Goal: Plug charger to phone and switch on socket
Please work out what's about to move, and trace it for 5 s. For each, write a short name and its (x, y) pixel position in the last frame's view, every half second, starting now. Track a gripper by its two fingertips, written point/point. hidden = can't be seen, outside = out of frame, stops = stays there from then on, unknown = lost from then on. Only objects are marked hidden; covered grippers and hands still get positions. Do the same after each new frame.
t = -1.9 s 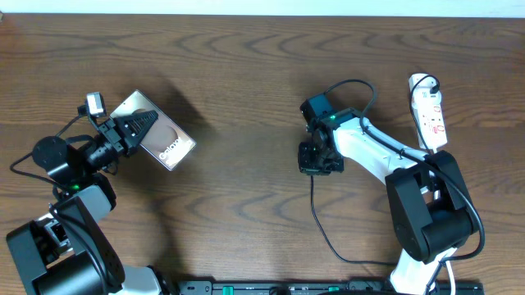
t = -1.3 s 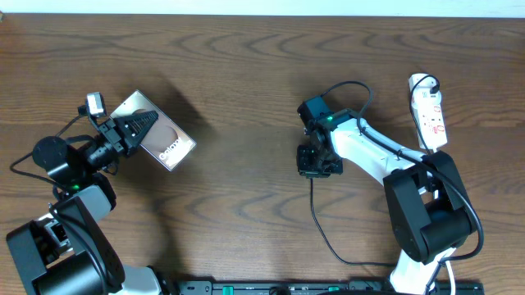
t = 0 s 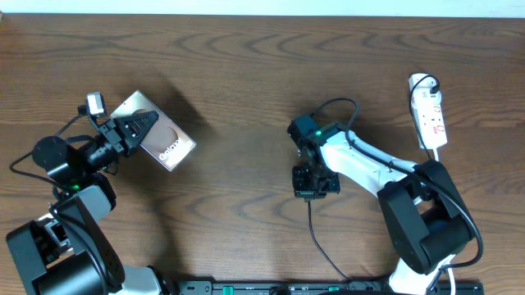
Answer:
Galaxy smartphone: (153, 130) (155, 134) (161, 135) (170, 137) (188, 138) (192, 138) (192, 138) (192, 138) (192, 138) (190, 136) (189, 135)
black charger cable: (386, 277) (383, 265) (378, 260) (372, 254) (363, 239) (357, 237) (357, 237) (357, 237) (357, 236) (356, 234) (355, 232)
robot's left gripper: (155, 115)/(155, 115) (158, 118)/(158, 118) (159, 120)/(158, 119) (174, 121)/(174, 121) (195, 123)/(195, 123) (198, 123)/(198, 123) (198, 123)/(198, 123) (198, 123)/(198, 123) (198, 123)/(198, 123) (197, 122)/(197, 122) (195, 120)/(195, 120)
robot's right gripper: (309, 200)/(309, 200) (263, 199)/(263, 199) (246, 205)/(246, 205) (240, 200)/(240, 200) (223, 187)/(223, 187) (218, 185)/(218, 185) (218, 184)/(218, 184) (218, 184)/(218, 184) (218, 183)/(218, 183) (216, 181)/(216, 181) (214, 177)/(214, 177)

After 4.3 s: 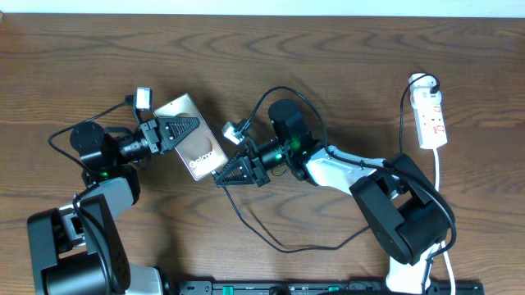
Galaxy smartphone: (190, 137) (189, 135) (188, 133) (188, 134) (190, 138) (181, 160) (178, 173) (177, 176) (177, 178) (178, 179) (181, 182)
robot's left gripper: (197, 123)/(197, 123) (196, 121)/(196, 121) (194, 119)/(194, 119) (198, 123)/(198, 123) (197, 123)/(197, 123) (177, 141)/(177, 141) (172, 166)/(172, 165) (171, 168)/(172, 165) (168, 170)/(175, 154) (169, 173)/(176, 155) (172, 183)/(179, 162)
robot's right gripper: (217, 181)/(217, 181) (216, 179)/(216, 179) (213, 175)/(213, 174) (211, 173)/(212, 164) (219, 163)/(221, 152) (236, 140)/(241, 133) stops

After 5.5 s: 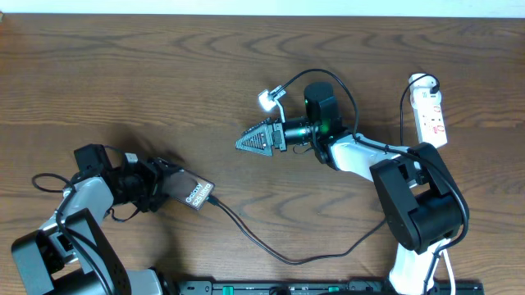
robot's left gripper: (172, 192)/(180, 170) (170, 200)/(179, 176) (168, 209)/(178, 184) (147, 214)/(165, 192) (166, 165)/(192, 154) (189, 147)/(218, 144) (188, 145)/(217, 142) (189, 149)/(218, 146) stops
robot's right gripper: (237, 144)/(243, 137) (237, 144)/(243, 137) (237, 144)/(244, 137) (237, 144)/(246, 140) (263, 144)/(294, 143) (387, 70)/(423, 79) (454, 83)/(482, 98) (434, 101)/(456, 113) (418, 97)/(440, 105) (416, 98)/(440, 106) (413, 98)/(438, 105)

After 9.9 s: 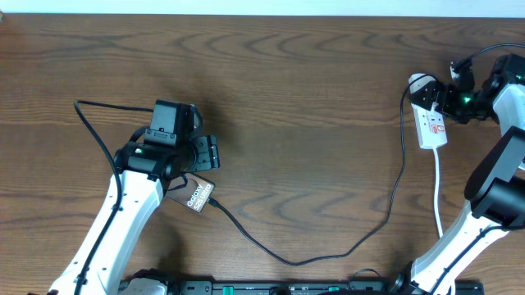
robot's left gripper: (188, 155)/(217, 152) (188, 155)/(217, 152) (188, 155)/(217, 152) (188, 155)/(217, 152) (188, 155)/(217, 152) (188, 155)/(217, 152) (187, 157)/(217, 154) (174, 115)/(205, 117) (156, 145)/(192, 152) (150, 166)/(183, 170) (149, 166)/(183, 170)
robot's right gripper: (410, 98)/(435, 108) (410, 98)/(435, 108) (409, 96)/(435, 106) (418, 101)/(443, 117) (471, 90)/(509, 117) (476, 89)/(516, 118) stops

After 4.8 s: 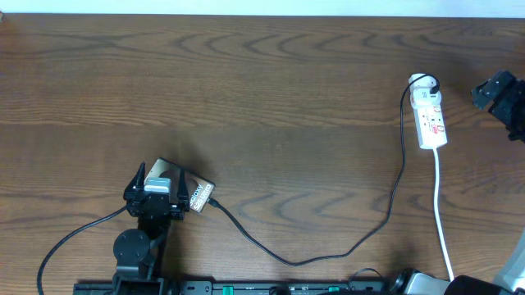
robot's right gripper: (477, 89)/(516, 118) (477, 89)/(516, 118) (477, 89)/(516, 118) (483, 91)/(523, 121) (447, 72)/(496, 86) (385, 138)/(427, 141) (372, 167)/(410, 170) (370, 171)/(409, 173) (375, 167)/(416, 168) stops

